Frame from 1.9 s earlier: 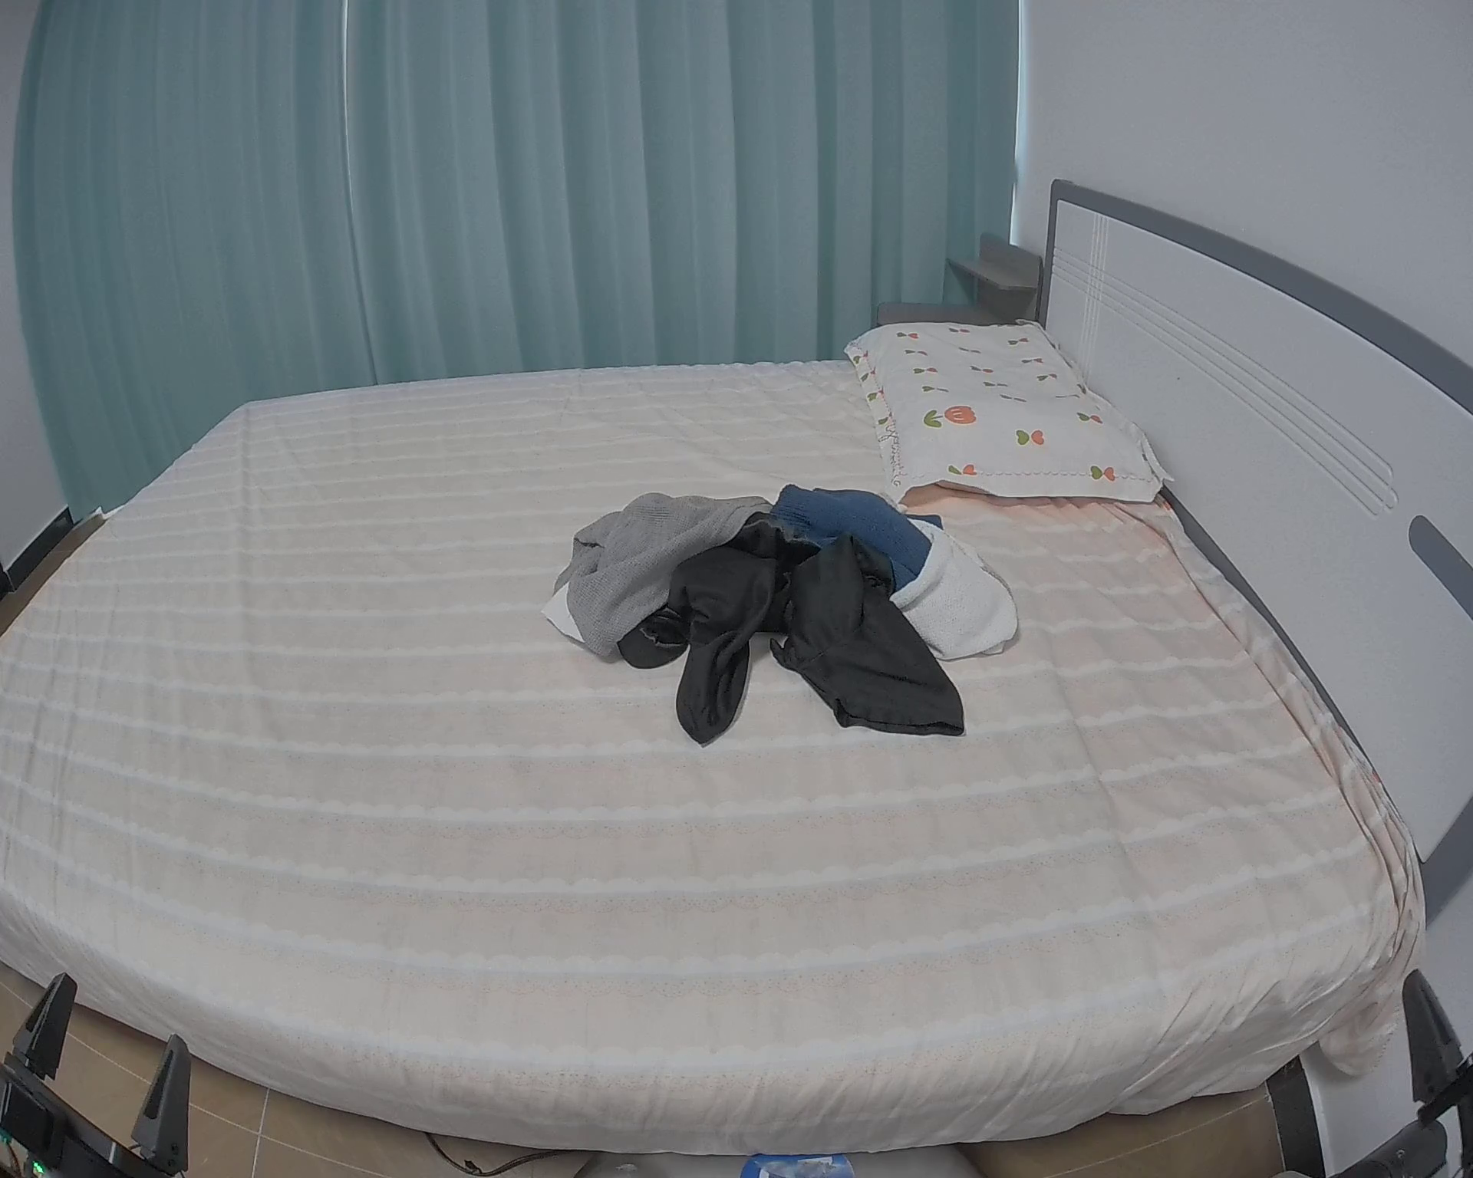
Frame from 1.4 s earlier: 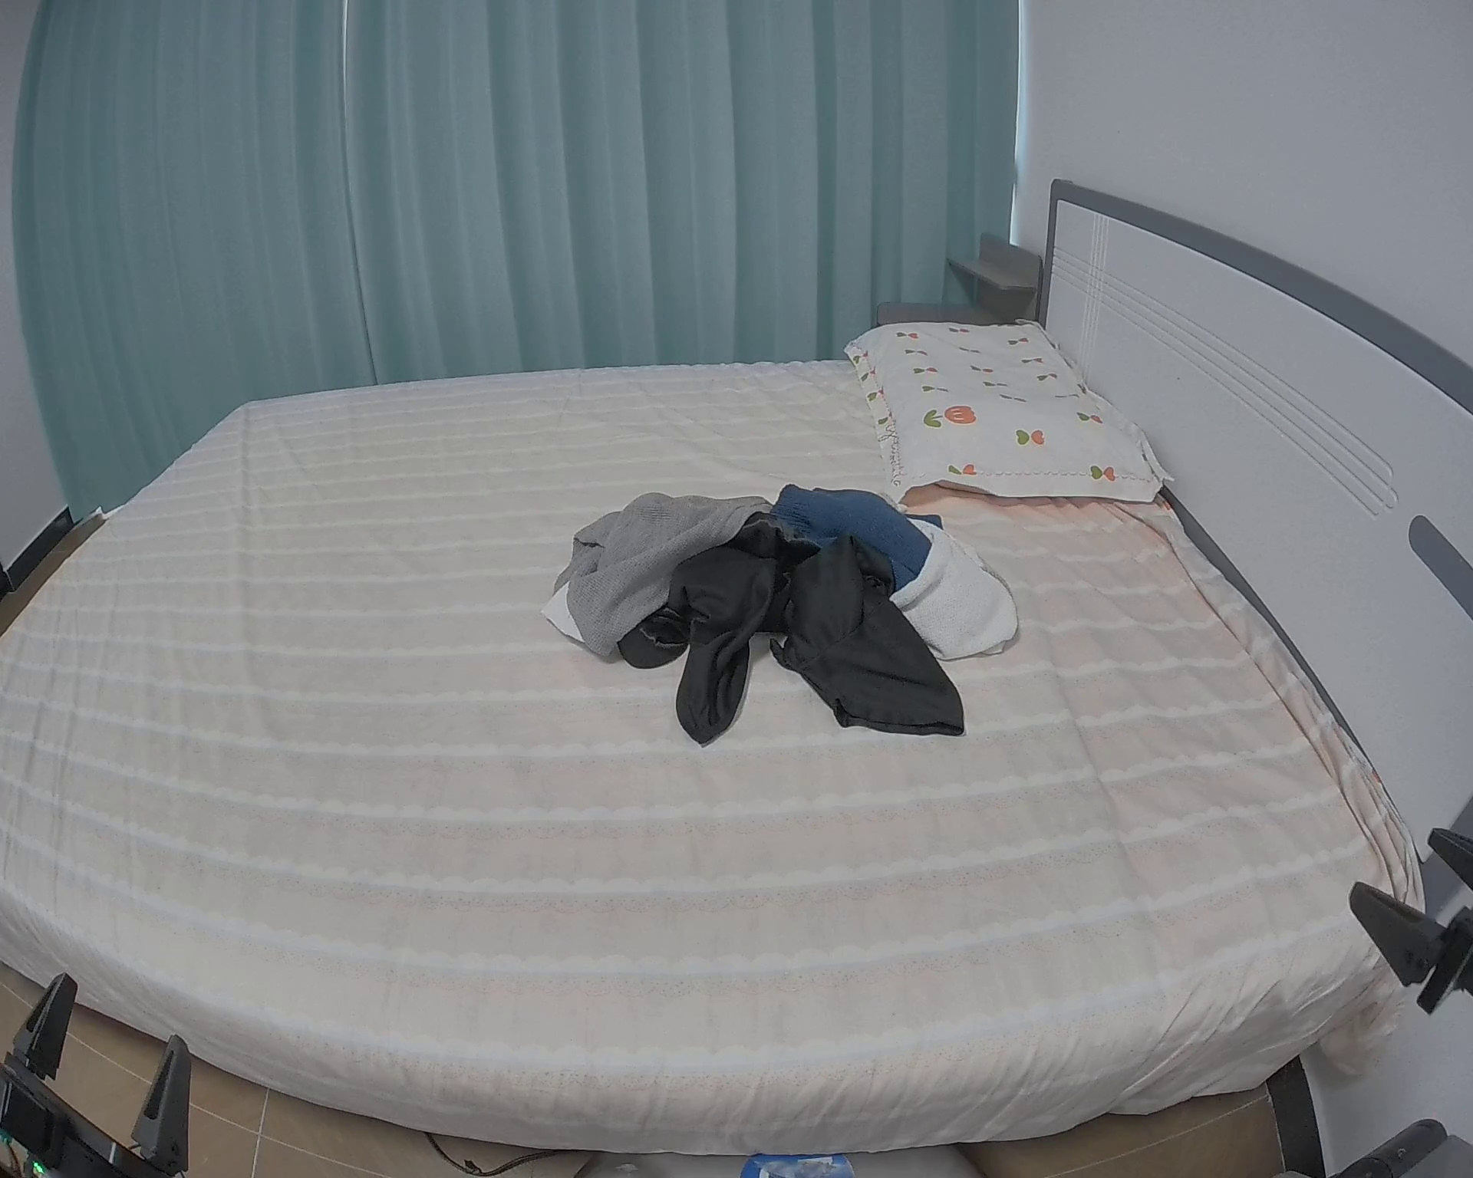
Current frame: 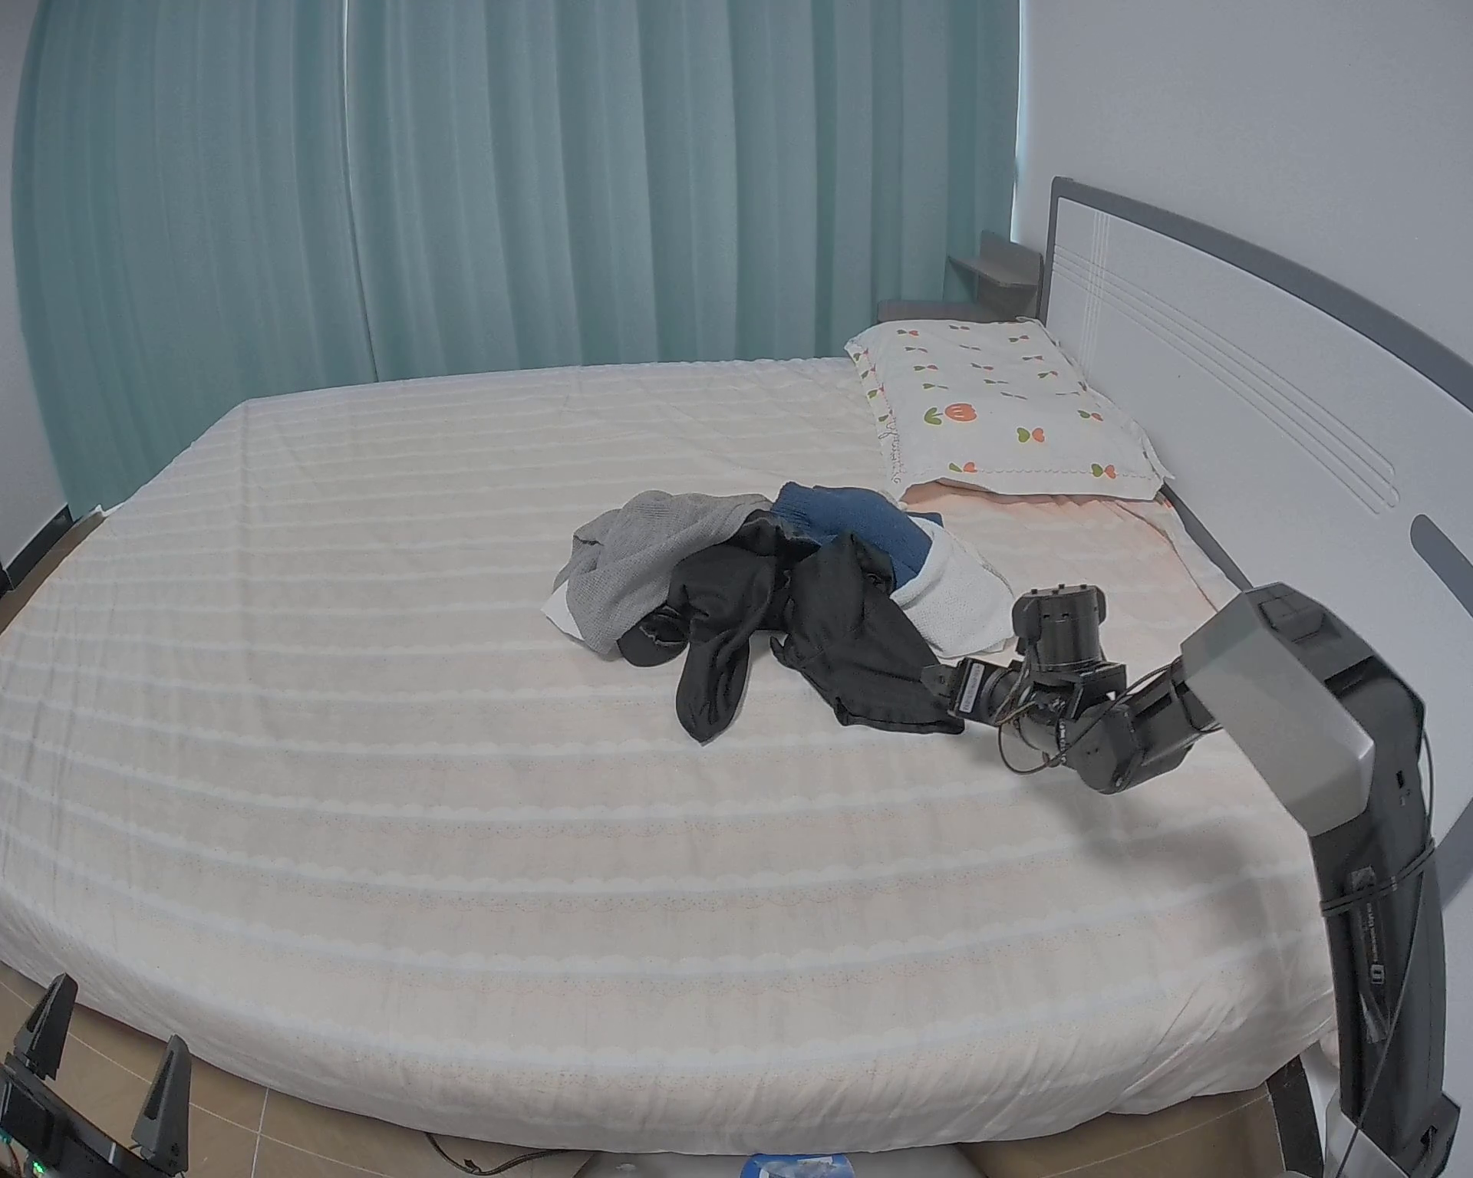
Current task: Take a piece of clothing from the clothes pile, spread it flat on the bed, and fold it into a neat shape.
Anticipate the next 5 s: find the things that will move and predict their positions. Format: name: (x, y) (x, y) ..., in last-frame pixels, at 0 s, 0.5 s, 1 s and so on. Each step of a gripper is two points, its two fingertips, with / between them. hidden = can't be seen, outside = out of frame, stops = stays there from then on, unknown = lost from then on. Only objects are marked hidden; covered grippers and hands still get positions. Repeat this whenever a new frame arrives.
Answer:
black T-shirt: (810, 635) (810, 635) (810, 635) (818, 643) (841, 679) (870, 709) (881, 706) (893, 703) (911, 698) (926, 695) (930, 702)
robot's left gripper: (74, 981)/(180, 1041) (74, 981)/(179, 1041) (74, 981)/(179, 1041) (74, 981)/(177, 1039) (73, 980)/(177, 1038) outside/(46, 879) (165, 720)/(265, 726) (488, 736)/(617, 737) (668, 774)/(792, 785) (668, 773)/(781, 781) (692, 757)/(771, 764)
robot's right gripper: (928, 667)/(1010, 691) (875, 683)/(959, 704) (916, 686)/(922, 688) (935, 721)/(940, 723) (971, 705)/(975, 710) (1022, 657)/(1025, 663) (1034, 619)/(1038, 625) (1060, 581)/(1063, 588) (1084, 541)/(1087, 548) (1116, 505)/(1118, 512) (1120, 505)/(1122, 513)

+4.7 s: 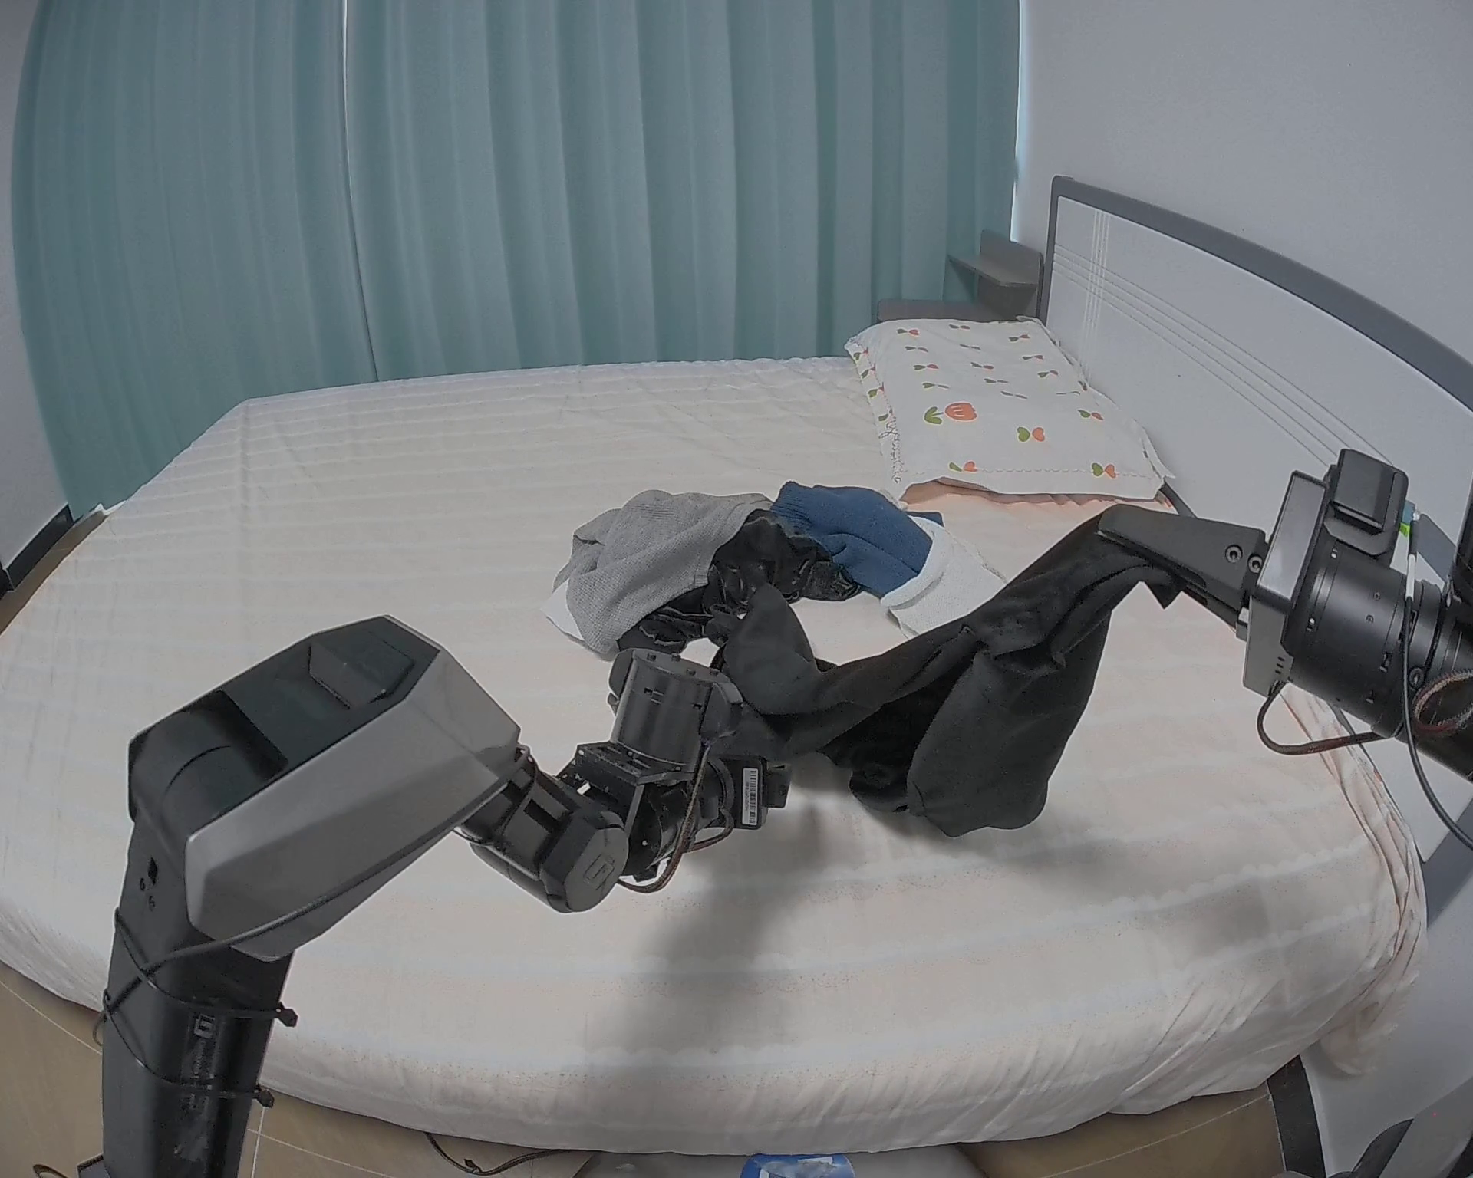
black T-shirt: (930, 695) (930, 706) (934, 708) (944, 694) (955, 682) (962, 679) (960, 681) (953, 695) (898, 690) (852, 727) (846, 732)
robot's left gripper: (670, 763)/(779, 771) (720, 761)/(729, 762) (690, 694)/(696, 692) (677, 679)/(684, 677) (655, 779)/(769, 787) (682, 762)/(784, 779) (719, 773)/(728, 774) (685, 715)/(691, 713) (599, 615)/(605, 610) (575, 668)/(581, 664) (573, 678)/(579, 673)
robot's right gripper: (1119, 502)/(1121, 509) (1118, 510)/(1121, 518) (1102, 526)/(1105, 533) (1127, 482)/(1130, 489) (1166, 438)/(1167, 445) (1172, 432)/(1174, 439) (1167, 439)/(1169, 447) (1160, 457)/(1162, 464) (1107, 429)/(1110, 436) (1059, 496)/(1063, 502) (1041, 530)/(1045, 535)

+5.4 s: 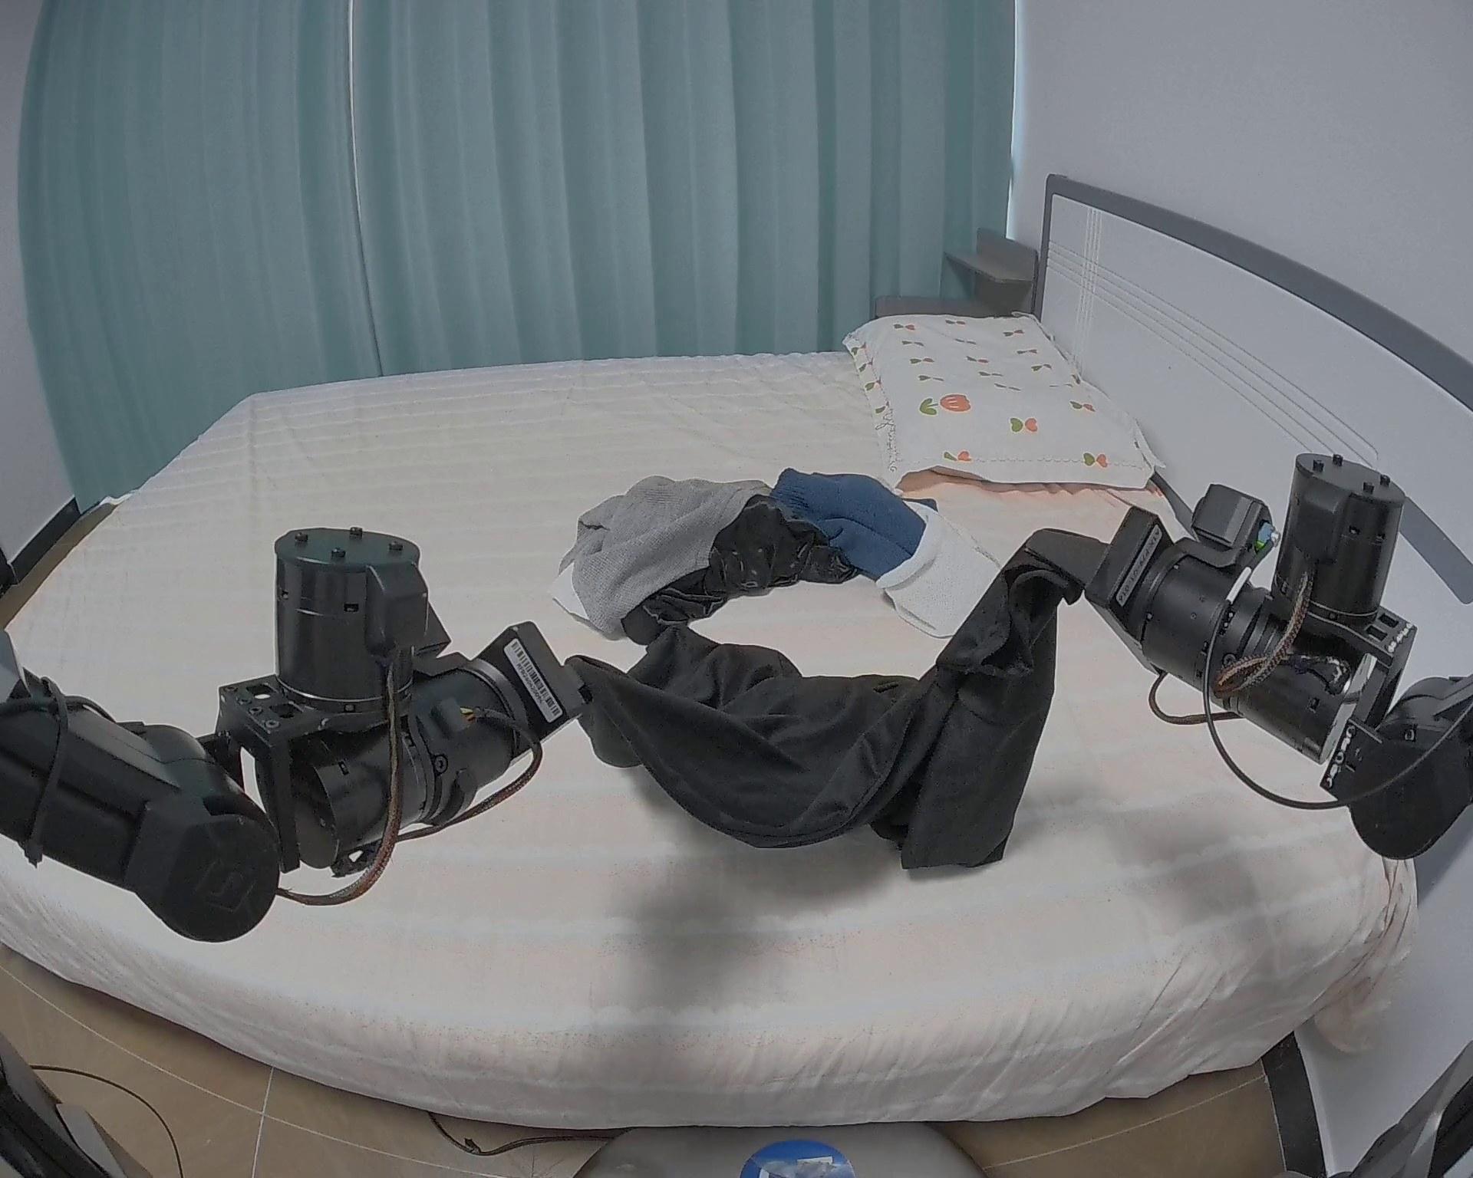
black T-shirt: (842, 736) (835, 718) (835, 713) (862, 706) (889, 698) (916, 690) (919, 698) (922, 706) (925, 713) (925, 732) (898, 722)
robot's left gripper: (572, 684)/(578, 680) (573, 672)/(578, 667) (567, 657)/(573, 653) (556, 642)/(562, 637) (549, 634)/(555, 629) (549, 631)/(555, 626) (549, 632)/(555, 627) (547, 635)/(553, 630) (532, 624)/(537, 619) (523, 625)/(528, 620) (519, 618)/(524, 612)
robot's right gripper: (1042, 528)/(1046, 534) (1043, 526)/(1047, 532) (1042, 534)/(1047, 539) (1059, 512)/(1064, 517) (1079, 490)/(1083, 495) (1081, 487)/(1085, 492) (1079, 489)/(1084, 495) (1076, 487)/(1080, 493) (1072, 481)/(1076, 487) (1078, 505)/(1083, 510) (1090, 536)/(1094, 541)

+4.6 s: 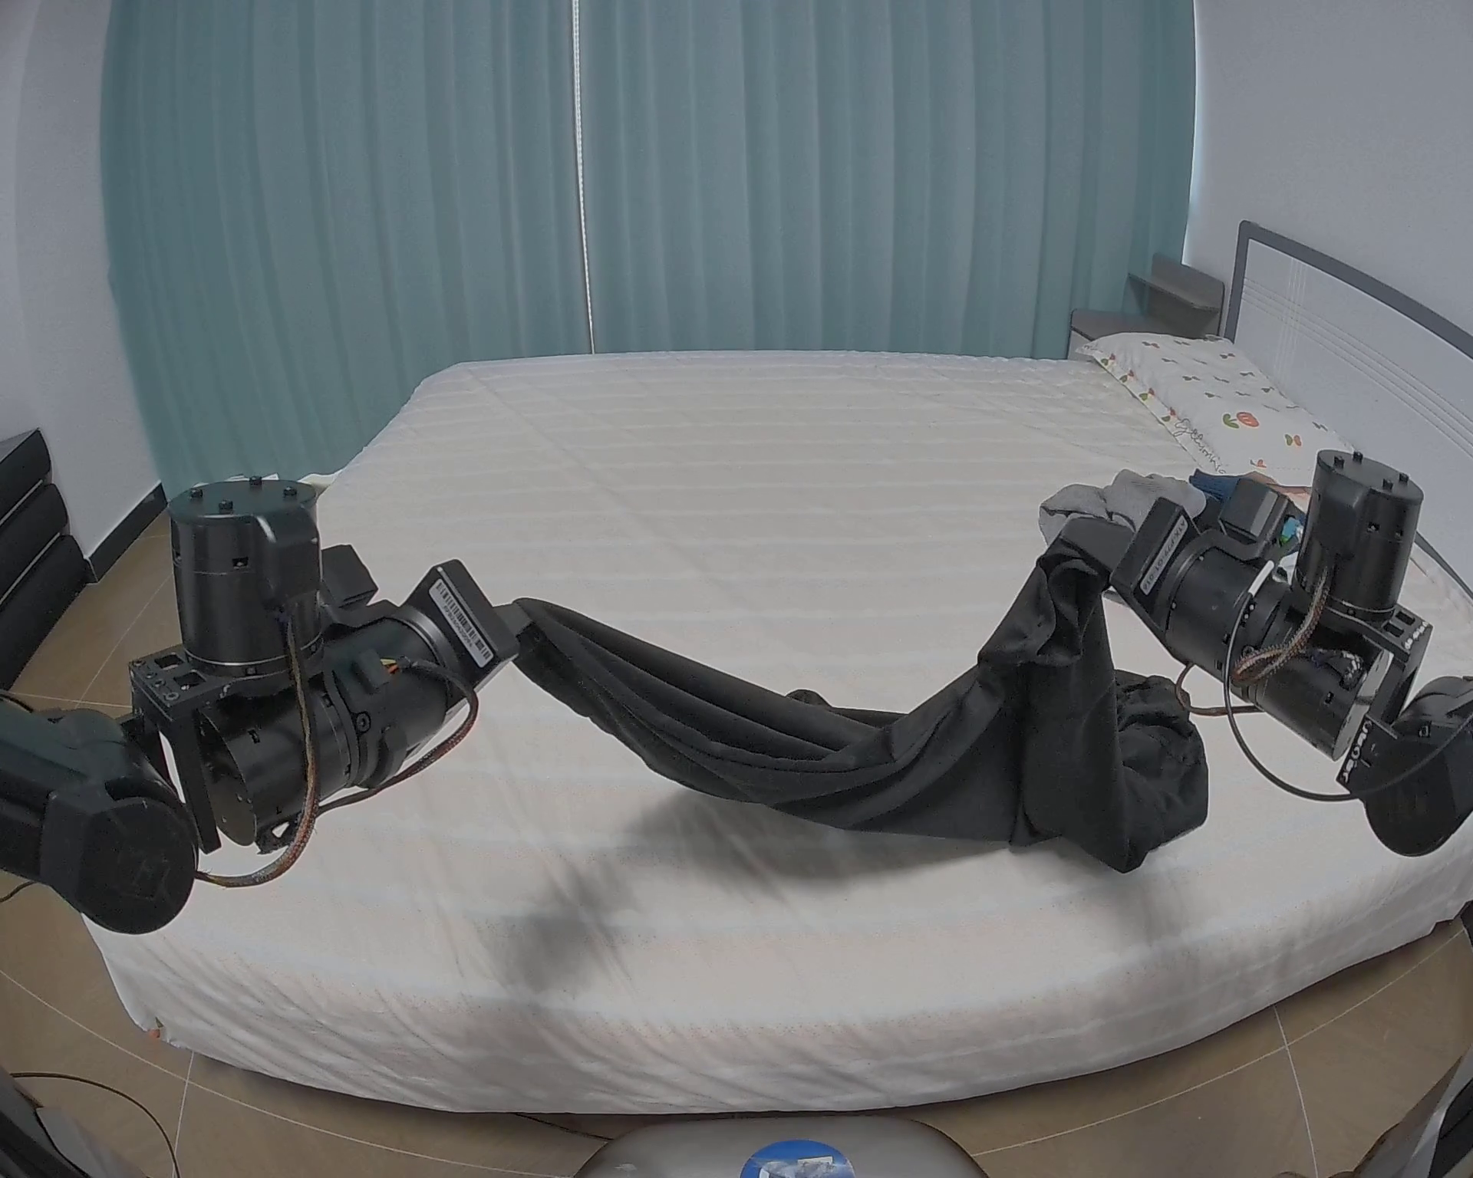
black T-shirt: (925, 736) (892, 719) (858, 701) (836, 672) (831, 626) (824, 605) (824, 655) (824, 757) (824, 806) stops
robot's left gripper: (520, 625)/(526, 620) (519, 617)/(524, 611) (483, 581)/(488, 574) (379, 428)/(384, 421) (299, 240)/(305, 231) (407, 314)/(412, 308) (468, 436)/(473, 431) (529, 546)/(533, 543) (538, 631)/(585, 589) (485, 659)/(555, 587) (451, 729)/(522, 644)
robot's right gripper: (1084, 522)/(1089, 528) (1093, 532)/(1097, 537) (1143, 469)/(1147, 475) (1279, 222)/(1283, 231) (1312, 75)/(1317, 84) (1182, 155)/(1187, 161) (1084, 241)/(1089, 246) (1017, 411)/(1023, 415) (982, 515)/(1042, 553) (1021, 564)/(1089, 612) (1070, 632)/(1133, 690)

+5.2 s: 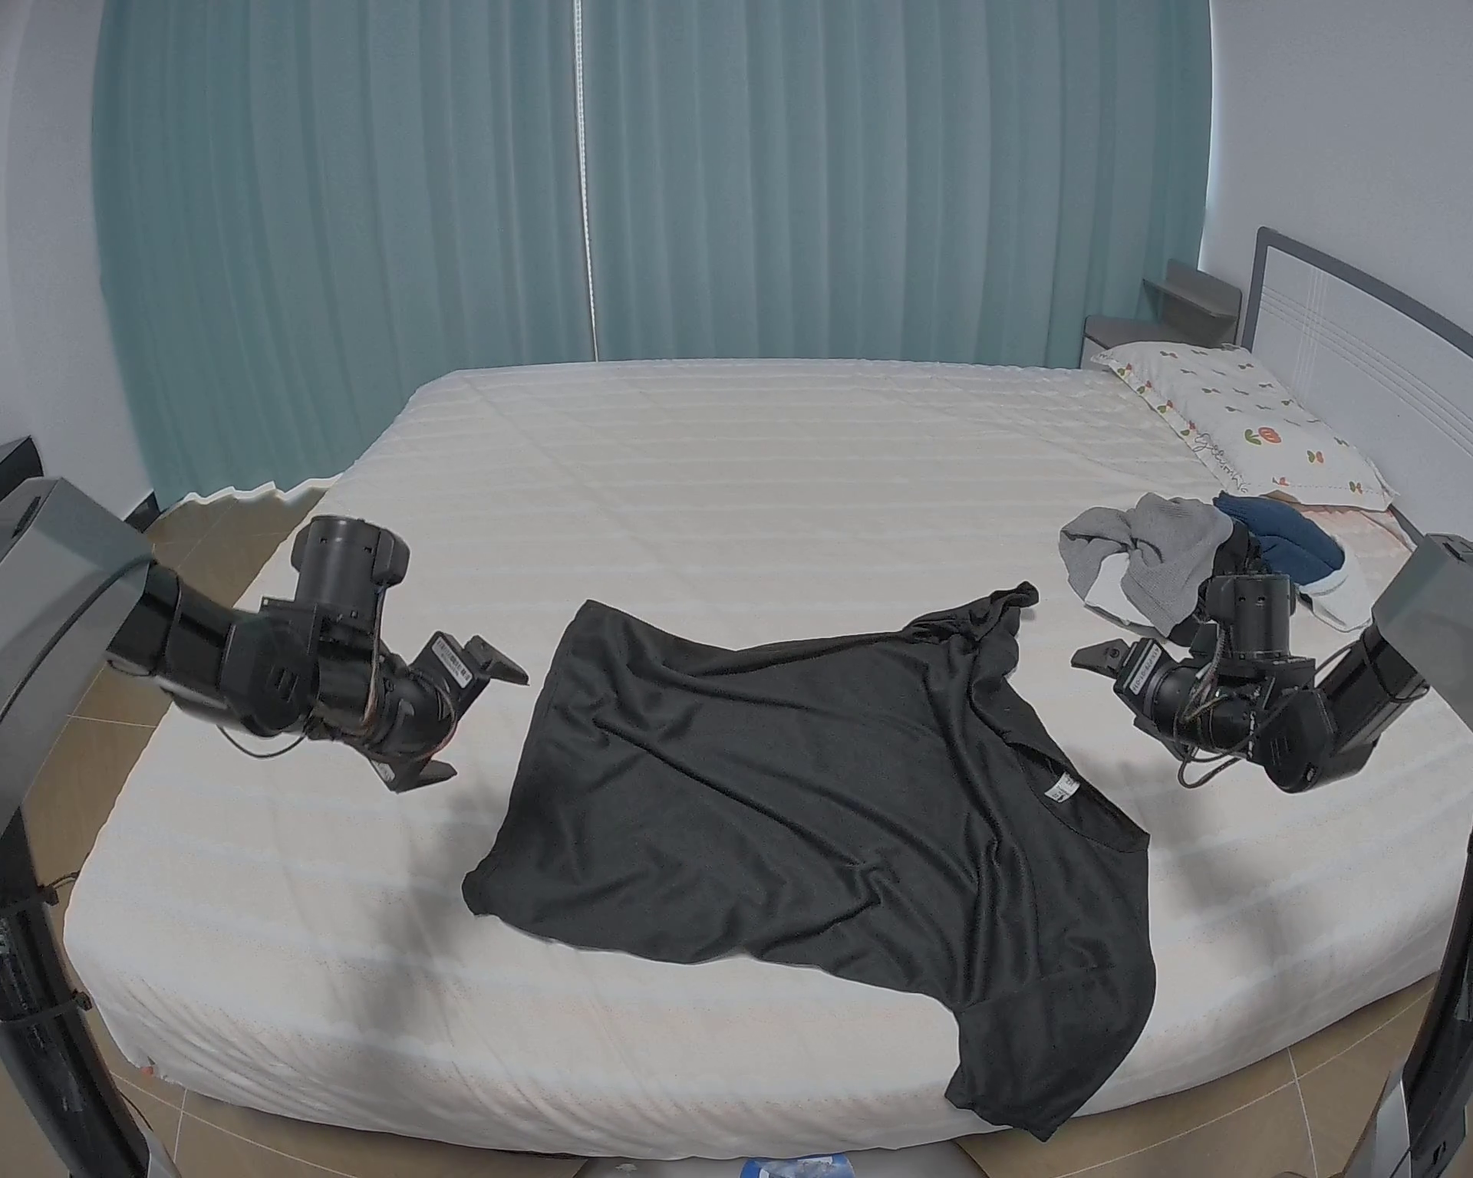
black T-shirt: (824, 817) (789, 817) (764, 826) (764, 826) (764, 827) (761, 831) stops
robot's left gripper: (449, 775)/(516, 688) (444, 848)/(505, 759) (407, 910)/(473, 828) (382, 919)/(443, 838) (398, 917)/(447, 851) (380, 904)/(383, 901) (346, 892)/(350, 888) (348, 900)/(351, 896) (353, 908)/(357, 905) (356, 914)/(360, 911) (364, 929)/(369, 926)
robot's right gripper: (1082, 654)/(1139, 715) (1097, 697)/(1146, 762) (1078, 733)/(1129, 795) (1072, 736)/(1124, 797) (1070, 738)/(1123, 800) (1062, 801)/(1127, 843) (1043, 849)/(1111, 886) (1060, 835)/(1063, 837) (1054, 769)/(1063, 777) (1050, 783)/(1114, 824) (1016, 908)/(1085, 937)

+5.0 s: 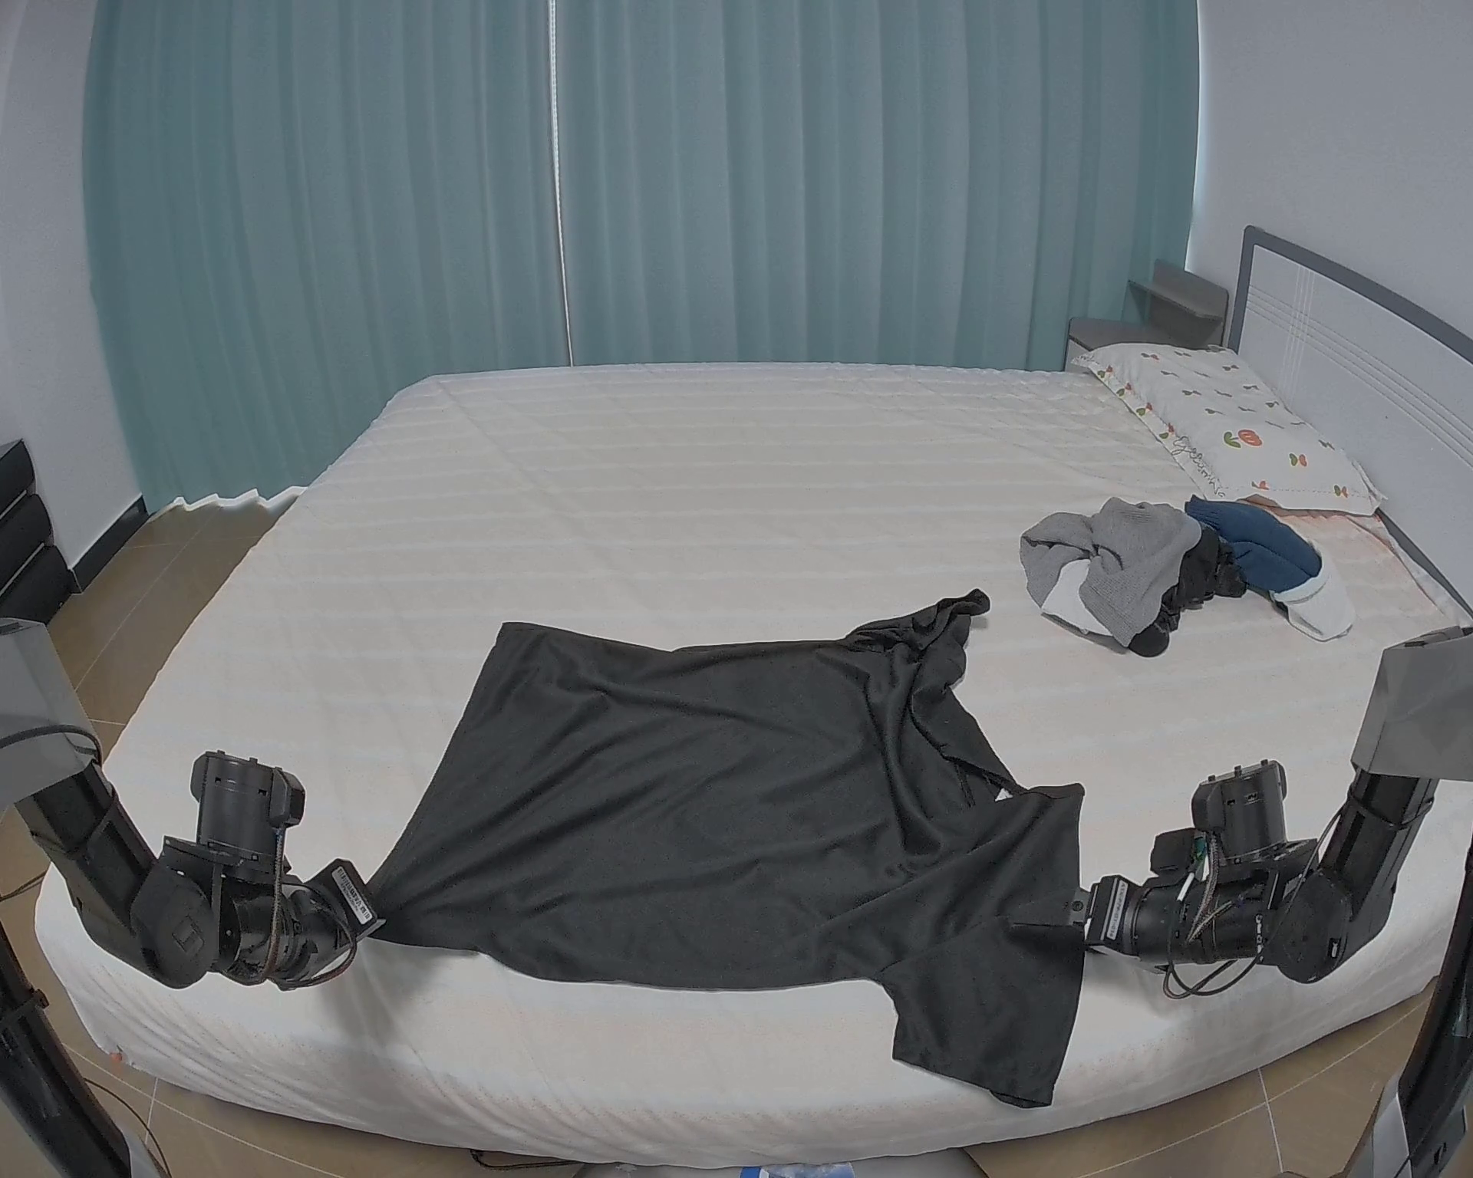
black T-shirt: (750, 831) (750, 832) (756, 847) (763, 870) stops
robot's left gripper: (364, 929)/(369, 926) (364, 935)/(368, 932) (349, 981)/(354, 979) (332, 1008)/(337, 1006) (343, 1027)/(366, 1021) (329, 1007)/(420, 962) (375, 971)/(445, 897) (392, 969)/(452, 890) stops
robot's right gripper: (1016, 908)/(1085, 937) (1050, 956)/(1068, 961) (1128, 986)/(1133, 987) (1140, 1003)/(1144, 1003) (1128, 1009)/(1163, 1007) (1114, 866)/(1196, 884) (1021, 686)/(1094, 747) (927, 710)/(994, 780) (917, 693)/(976, 767) (983, 703)/(986, 707) (1015, 693)/(1018, 698)

